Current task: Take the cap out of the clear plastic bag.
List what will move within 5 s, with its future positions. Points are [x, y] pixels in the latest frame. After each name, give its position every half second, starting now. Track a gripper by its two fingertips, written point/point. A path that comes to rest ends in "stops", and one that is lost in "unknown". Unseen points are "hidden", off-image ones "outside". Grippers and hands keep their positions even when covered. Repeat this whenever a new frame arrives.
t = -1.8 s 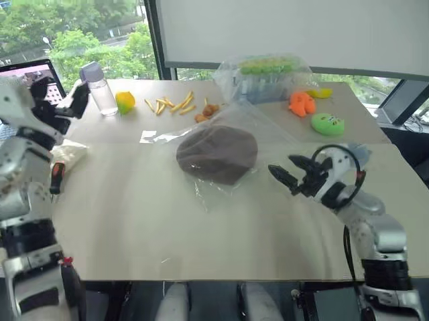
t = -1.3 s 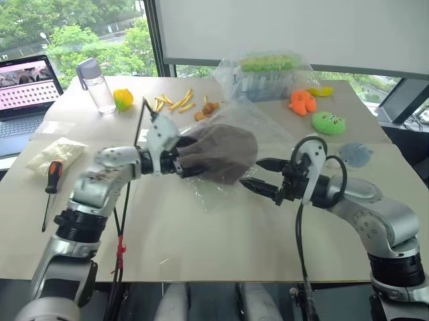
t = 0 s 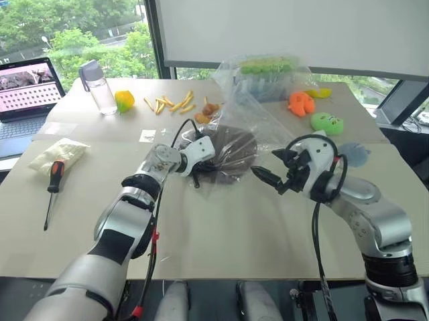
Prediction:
brown cap: [220, 154] [209, 172] [185, 171] [181, 154] [177, 155] [174, 155] [174, 155] [173, 151] [171, 146] [170, 141] [168, 141]
clear plastic bag: [231, 140] [219, 163] [200, 173] [196, 164] [192, 164] [190, 164] [190, 165] [187, 159] [186, 152] [184, 144] [183, 145]
left gripper: [217, 168]/[214, 164] [195, 182]/[194, 178] [168, 164]/[166, 154] [155, 117]/[148, 98] [203, 131]/[190, 108] [242, 170]/[228, 144] [239, 205]/[229, 177] [237, 190]/[230, 170] [238, 168]/[234, 156] [239, 146]/[237, 142] [246, 159]/[239, 147]
right gripper: [251, 167]/[271, 151] [252, 160]/[274, 145] [253, 152]/[275, 138] [250, 151]/[273, 137] [257, 150]/[280, 135] [269, 150]/[293, 136] [278, 152]/[304, 140] [274, 153]/[299, 141] [268, 154]/[293, 142] [262, 156]/[287, 143] [259, 152]/[284, 142]

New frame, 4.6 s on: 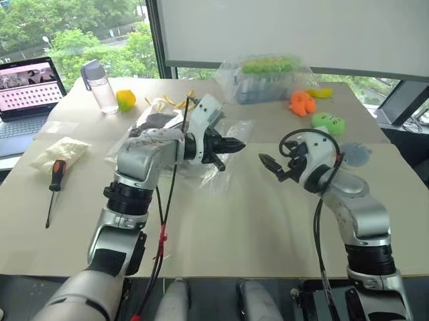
brown cap: [168, 141] [168, 141] [168, 141] [165, 139] [163, 138] [160, 139] [163, 138] [162, 139] [155, 133] [152, 133] [150, 133]
clear plastic bag: [182, 145] [183, 145] [183, 146] [178, 142] [176, 140] [176, 143] [178, 143] [176, 144] [165, 136] stops
left gripper: [246, 146]/[243, 142] [246, 163]/[238, 148] [247, 179]/[233, 154] [225, 142]/[219, 132] [214, 118]/[208, 112] [240, 164]/[223, 138] [228, 174]/[212, 150] [221, 172]/[206, 150] [186, 150]/[171, 124] [199, 139]/[193, 129] [201, 137]/[199, 134]
right gripper: [259, 154]/[284, 142] [259, 152]/[284, 141] [260, 149]/[285, 140] [260, 149]/[285, 140] [258, 149]/[283, 140] [256, 150]/[281, 140] [256, 150]/[281, 140] [255, 151]/[280, 140] [251, 156]/[274, 145] [225, 148]/[247, 140] [215, 143]/[235, 140]

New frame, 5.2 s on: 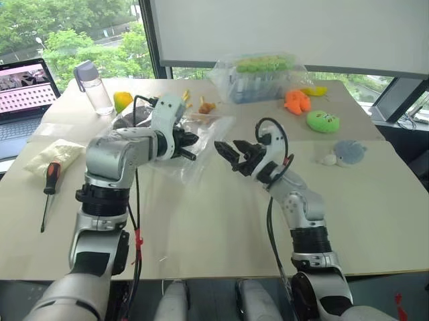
brown cap: [149, 133] [150, 132] [152, 132] [156, 132] [166, 131] [169, 126] [195, 144] [215, 158] [201, 143] [206, 142] [207, 142]
clear plastic bag: [167, 138] [167, 138] [169, 138] [172, 138] [181, 137] [183, 135] [203, 157] [214, 175] [192, 162] [206, 162] [205, 162]
left gripper: [199, 138]/[196, 135] [176, 145]/[174, 141] [161, 173]/[159, 160] [153, 179]/[151, 157] [172, 145]/[168, 138] [175, 146]/[171, 143] [201, 172]/[199, 169] [207, 182]/[205, 178] [172, 142]/[170, 139] [172, 144]/[170, 142] [164, 156]/[159, 128]
right gripper: [214, 142]/[233, 140] [212, 150]/[231, 146] [214, 153]/[234, 147] [219, 154]/[238, 148] [230, 157]/[251, 150] [235, 156]/[257, 150] [242, 149]/[264, 143] [244, 146]/[267, 139] [242, 146]/[265, 140] [233, 146]/[254, 138] [231, 166]/[250, 151]

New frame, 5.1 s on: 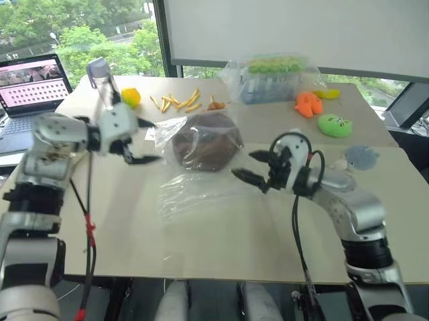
clear plastic bag: [204, 162] [200, 163] [202, 162] [201, 161] [198, 158] [199, 156] [198, 158] [197, 160] [197, 160] [197, 158] [198, 153]
left gripper: [162, 158]/[157, 126] [188, 184]/[186, 156] [183, 195]/[183, 168] [173, 207]/[176, 179] [168, 212]/[172, 182] [185, 200]/[185, 171] [199, 188]/[196, 159] [204, 182]/[199, 154] [206, 182]/[202, 153] [207, 181]/[203, 152] [206, 177]/[202, 150]
right gripper: [231, 170]/[249, 154] [234, 197]/[243, 183] [231, 200]/[234, 198] [225, 193]/[228, 191] [217, 179]/[221, 176] [217, 177]/[220, 174] [215, 186]/[218, 184] [214, 198]/[217, 196] [212, 199]/[215, 196] [213, 182]/[216, 179] [215, 164]/[218, 160]

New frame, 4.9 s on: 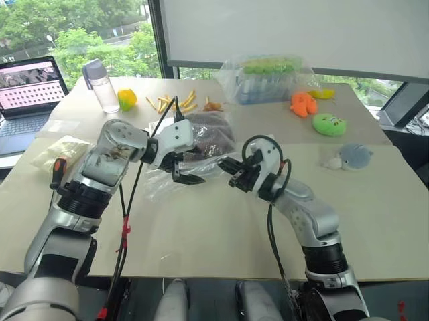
brown cap: [200, 141] [200, 140] [200, 140] [201, 139] [203, 140] [205, 141] [207, 142] [208, 142] [211, 141] [215, 142] [220, 144]
clear plastic bag: [197, 153] [200, 150] [203, 148] [204, 146] [207, 145] [212, 146] [216, 148] [217, 148] [220, 149] [224, 151] [231, 154]
left gripper: [206, 181]/[202, 152] [206, 164]/[201, 142] [222, 156]/[216, 136] [219, 146]/[217, 142] [221, 140]/[219, 137] [228, 140]/[226, 137] [234, 143]/[232, 140] [240, 144]/[238, 141] [249, 145]/[246, 142] [255, 148]/[252, 145] [256, 151]/[253, 147]
right gripper: [217, 163]/[220, 160] [208, 165]/[211, 162] [210, 165]/[212, 162] [209, 169]/[212, 166] [210, 159]/[213, 155] [211, 153]/[213, 149] [214, 162]/[217, 157] [228, 165]/[231, 161] [220, 164]/[223, 160] [232, 183]/[234, 179] [261, 204]/[263, 200]

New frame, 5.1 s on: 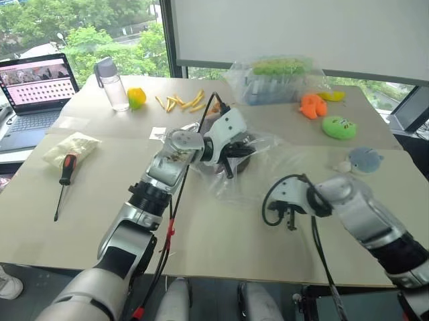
brown cap: [221, 144] [219, 143] [219, 140] [214, 138] [210, 136] [206, 134] [207, 137] [208, 137] [213, 142] [218, 144] [222, 147]
clear plastic bag: [233, 154] [229, 152] [226, 148] [223, 147] [221, 146] [219, 146] [224, 150] [223, 149] [226, 152] [232, 153] [238, 154]
left gripper: [256, 151]/[253, 148] [257, 145]/[254, 141] [259, 137]/[257, 134] [261, 138]/[258, 135] [262, 140]/[259, 136] [263, 141]/[261, 138] [266, 146]/[263, 143] [265, 142]/[262, 139] [273, 144]/[270, 140] [279, 148]/[276, 144] [285, 152]/[282, 148]
right gripper: [267, 208]/[270, 205] [256, 197]/[259, 193] [235, 178]/[239, 173] [231, 167]/[235, 163] [230, 160]/[235, 156] [229, 152]/[234, 148] [261, 164]/[265, 161] [239, 165]/[243, 161] [233, 166]/[237, 162] [238, 161]/[242, 157] [242, 157]/[248, 152]

